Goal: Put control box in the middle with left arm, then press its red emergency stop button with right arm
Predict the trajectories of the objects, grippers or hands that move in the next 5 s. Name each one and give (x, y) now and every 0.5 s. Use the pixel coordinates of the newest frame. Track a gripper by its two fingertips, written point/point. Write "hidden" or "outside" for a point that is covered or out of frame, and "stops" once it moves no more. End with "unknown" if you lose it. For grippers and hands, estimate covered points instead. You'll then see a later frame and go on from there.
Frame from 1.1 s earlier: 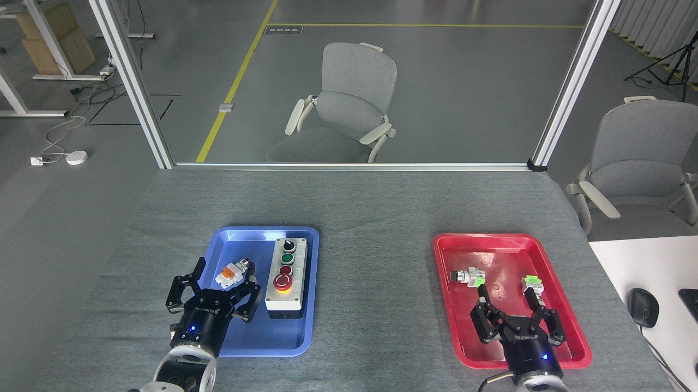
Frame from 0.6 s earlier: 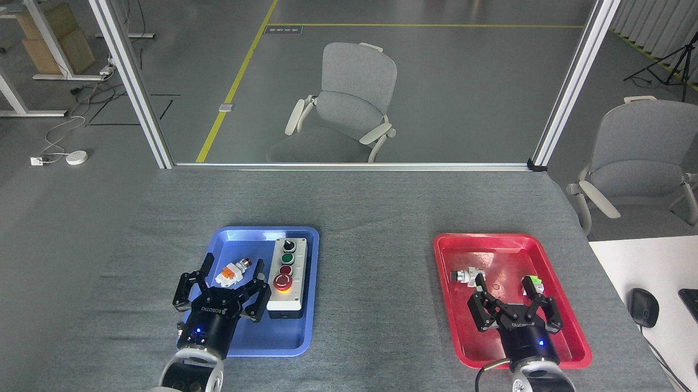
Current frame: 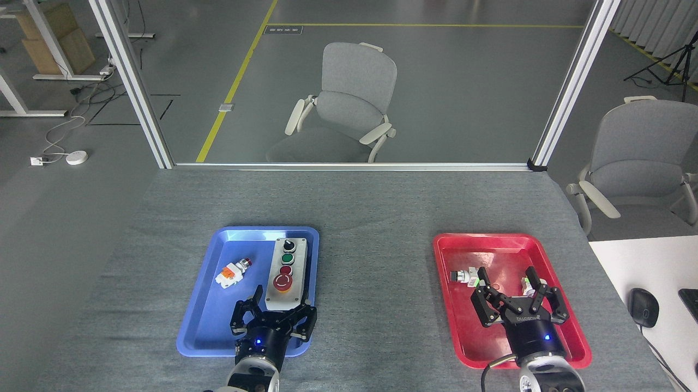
gray control box with buttons: (287, 277) (287, 277) (287, 277) (287, 277) (287, 273) (285, 255) (310, 246) (379, 269) (380, 285) (381, 295) (382, 297)
robot's left gripper: (259, 286)/(301, 288) (257, 297)/(298, 298) (262, 299)/(302, 300) (266, 289)/(305, 290) (269, 282)/(302, 283) (279, 269)/(279, 269) (304, 246)/(304, 246) (374, 278)/(374, 278) (368, 293)/(381, 299) (356, 293)/(393, 311) (315, 333)/(354, 354)
robot's right gripper: (525, 270)/(482, 271) (531, 259)/(487, 260) (533, 266)/(490, 266) (542, 267)/(498, 266) (538, 267)/(494, 268) (530, 267)/(487, 268) (537, 274)/(494, 271) (536, 280)/(492, 278) (523, 298)/(482, 299) stops

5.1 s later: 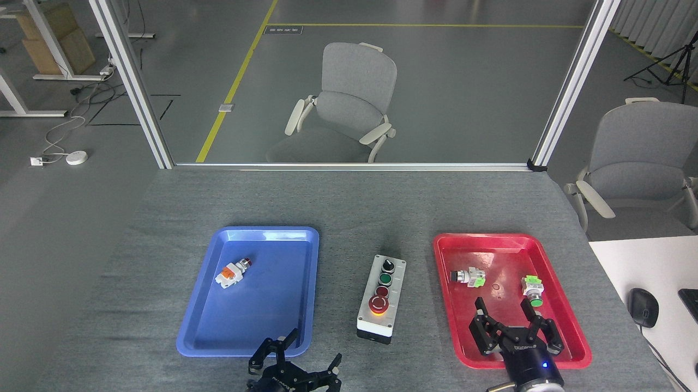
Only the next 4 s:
robot's left gripper: (299, 333)/(338, 354) (201, 263)/(247, 270) (172, 245)/(215, 243) (175, 246)/(217, 243) (184, 254)/(225, 250) (207, 272)/(247, 266) stops
robot's right gripper: (521, 301)/(480, 300) (512, 299)/(473, 298) (483, 292)/(483, 292) (456, 286)/(456, 286) (387, 283)/(387, 283) (374, 299)/(374, 299) (393, 282)/(383, 285) (513, 281)/(469, 282) (549, 281)/(502, 280)

